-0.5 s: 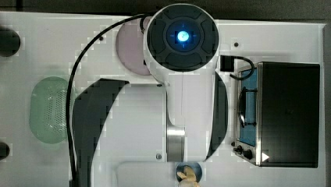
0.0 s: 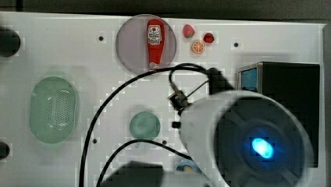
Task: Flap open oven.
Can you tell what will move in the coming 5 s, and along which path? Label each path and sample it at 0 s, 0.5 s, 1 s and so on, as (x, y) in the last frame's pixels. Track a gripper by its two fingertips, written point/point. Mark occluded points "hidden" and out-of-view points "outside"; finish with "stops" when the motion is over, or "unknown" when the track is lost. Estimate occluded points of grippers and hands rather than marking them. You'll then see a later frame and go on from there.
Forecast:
blue oven door with black handle: (248, 107) (248, 107) (248, 107) (248, 107) (248, 107) (248, 107) (248, 107) (243, 107) (233, 106) (226, 106) (220, 105)
gripper: (205, 138)/(181, 107) (197, 126)/(184, 109) (207, 131)/(200, 121) (242, 130)/(235, 123) (253, 126)/(244, 123) (259, 113)/(250, 111) (255, 111)/(246, 110) (251, 110)/(243, 110) (232, 105)/(223, 105) (208, 105)/(202, 106) (202, 106)/(196, 106)

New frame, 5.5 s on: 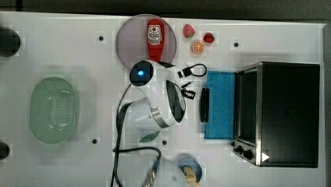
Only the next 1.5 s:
gripper: (189, 96)/(182, 93) (187, 79)/(180, 74) (194, 107)/(186, 99) (200, 113)/(192, 104)

